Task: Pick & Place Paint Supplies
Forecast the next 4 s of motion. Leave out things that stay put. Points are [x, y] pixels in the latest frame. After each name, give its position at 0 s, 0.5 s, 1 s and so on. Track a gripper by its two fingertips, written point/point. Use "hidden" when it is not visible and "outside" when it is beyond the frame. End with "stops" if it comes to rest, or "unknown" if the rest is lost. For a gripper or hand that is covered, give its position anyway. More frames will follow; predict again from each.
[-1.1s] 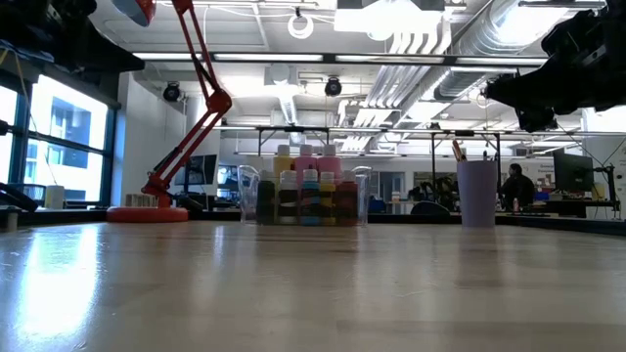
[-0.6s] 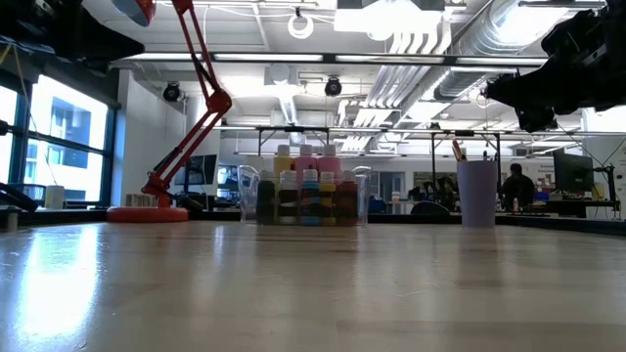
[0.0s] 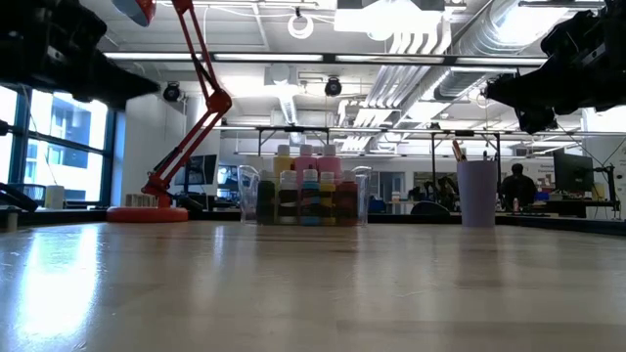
robot's left gripper: [159, 84]/[159, 84] [156, 104]/[156, 104] [154, 111]/[154, 111] [154, 111]/[154, 111] [154, 111]/[154, 111] [154, 111]/[154, 111] [147, 107]/[147, 107] stops

